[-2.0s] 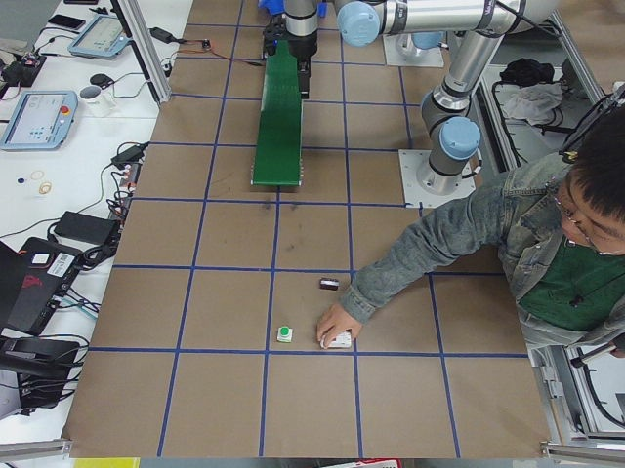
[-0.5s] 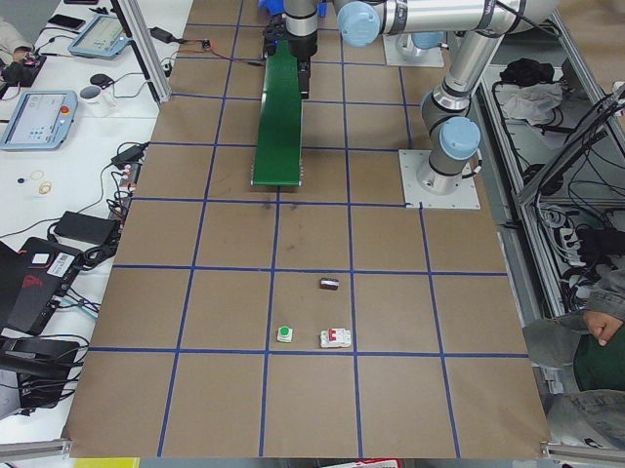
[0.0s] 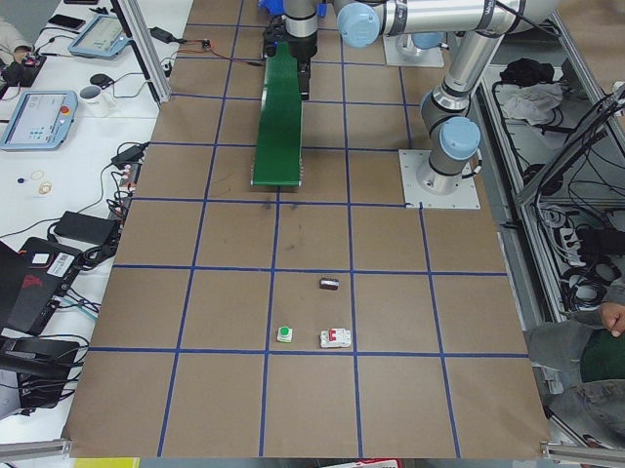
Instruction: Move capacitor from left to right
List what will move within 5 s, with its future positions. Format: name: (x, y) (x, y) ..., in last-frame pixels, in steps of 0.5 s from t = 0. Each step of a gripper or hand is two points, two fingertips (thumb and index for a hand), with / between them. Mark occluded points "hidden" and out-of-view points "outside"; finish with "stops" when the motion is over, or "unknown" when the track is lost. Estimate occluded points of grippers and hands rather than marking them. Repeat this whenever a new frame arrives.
human hand on the left: (618, 326)/(616, 336) (623, 338)/(621, 348) (622, 346)/(622, 357) (622, 347)/(621, 358) (621, 348)/(620, 359) stops
robot's left gripper: (305, 100)/(305, 80) (305, 102)/(305, 82) (305, 105)/(305, 84) (305, 110)/(303, 88) (305, 110)/(304, 89) (317, 154)/(306, 132) (325, 195)/(309, 173) (311, 231)/(302, 205) (313, 250)/(315, 224) (322, 263)/(325, 236) (330, 281)/(332, 255)

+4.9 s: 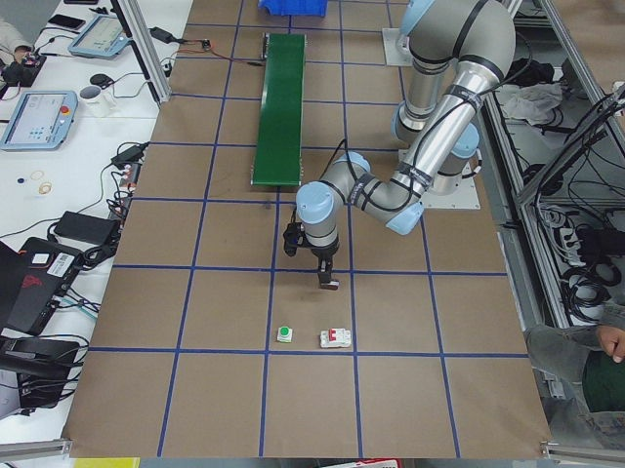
dark brown cylindrical capacitor: (329, 284) (329, 284) (329, 284) (329, 284) (329, 284) (329, 284) (329, 284) (325, 259) (320, 230) (314, 201) (302, 169)
human hand on the left: (619, 351)/(617, 362) (619, 351)/(617, 362) (619, 352)/(617, 363) (620, 351)/(618, 362) (621, 350)/(620, 361) (621, 350)/(620, 361) (622, 351)/(621, 362) (621, 344)/(617, 356) (620, 336)/(613, 349) (619, 324)/(610, 338) (621, 293)/(611, 305)
human hand on the right: outside outside outside outside outside outside outside outside outside (601, 389)/(592, 378) (601, 345)/(591, 334)
robot's left gripper: (329, 279)/(331, 252) (328, 286)/(330, 260) (327, 289)/(329, 264) (329, 293)/(331, 269) (331, 292)/(333, 272) (332, 292)/(333, 275) (331, 290)/(332, 281) (331, 289)/(332, 279) (330, 258)/(330, 249) (317, 206)/(316, 198) (303, 168)/(301, 161)

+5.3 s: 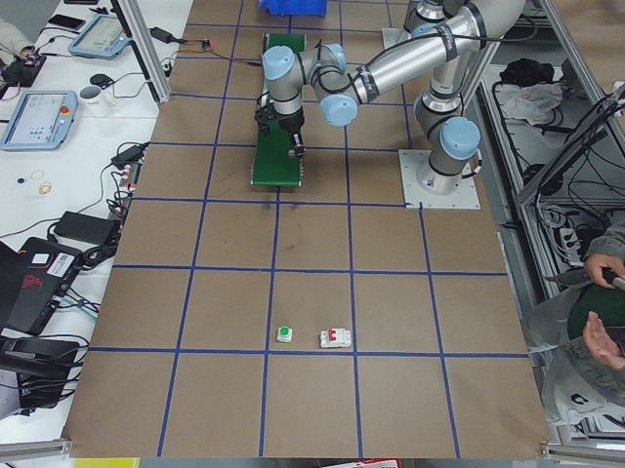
dark brown cylindrical capacitor: (296, 152) (288, 150) (280, 148) (274, 147) (275, 145) (276, 135) (276, 125) (277, 117) (278, 109) (279, 101) (279, 97)
human hand on the left: (621, 278)/(611, 288) (605, 268)/(594, 274) (588, 258)/(576, 261) (583, 246)/(569, 248) (601, 230)/(586, 238) (604, 222)/(592, 234) (602, 206)/(593, 221) (564, 143)/(557, 156) (525, 79)/(521, 90) outside outside
human hand on the right: (601, 322)/(591, 312) (597, 308)/(589, 299) (594, 294)/(587, 285) (594, 283)/(587, 274) (599, 278)/(591, 267) (585, 268)/(578, 257) (572, 259)/(566, 249) outside outside outside outside
robot's left gripper: (300, 159)/(298, 152) (293, 151)/(291, 144) (278, 153)/(278, 146) (276, 153)/(277, 146) (279, 156)/(282, 142) (250, 124)/(254, 106) (250, 114)/(254, 97) (252, 115)/(255, 97) (260, 111)/(263, 91) (278, 107)/(281, 86) (281, 107)/(283, 87)
robot's right gripper: outside outside outside outside outside outside outside (293, 4)/outside (295, 12)/(294, 1) (293, 26)/(292, 17) (289, 31)/(288, 24)

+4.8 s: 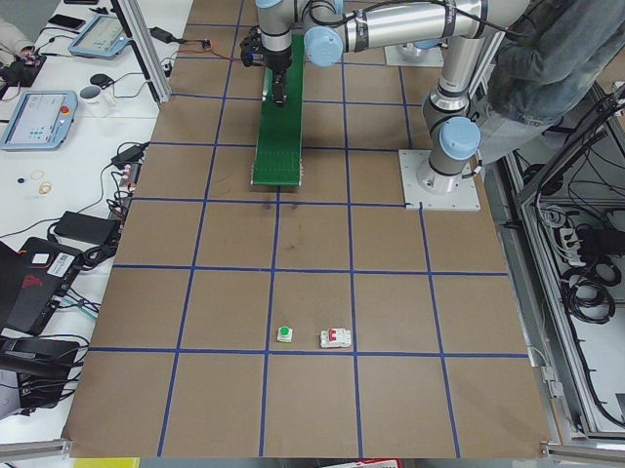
robot's right gripper: (290, 30)/(289, 22) (289, 33)/(288, 26) (290, 38)/(290, 32) (291, 39)/(290, 31) (290, 41)/(290, 34) (289, 44)/(290, 37) (285, 45)/(286, 38) (279, 49)/(281, 41) (278, 51)/(280, 44) (285, 53)/(286, 50) (282, 37)/(283, 33)

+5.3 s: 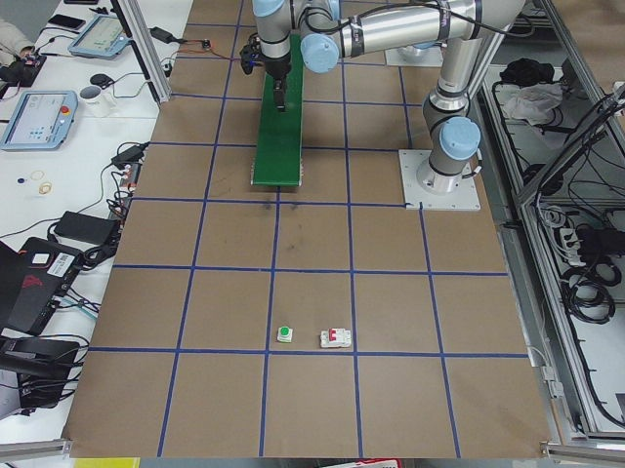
robot's right gripper: (281, 19)/(282, 15) outside outside outside outside outside outside outside outside outside outside

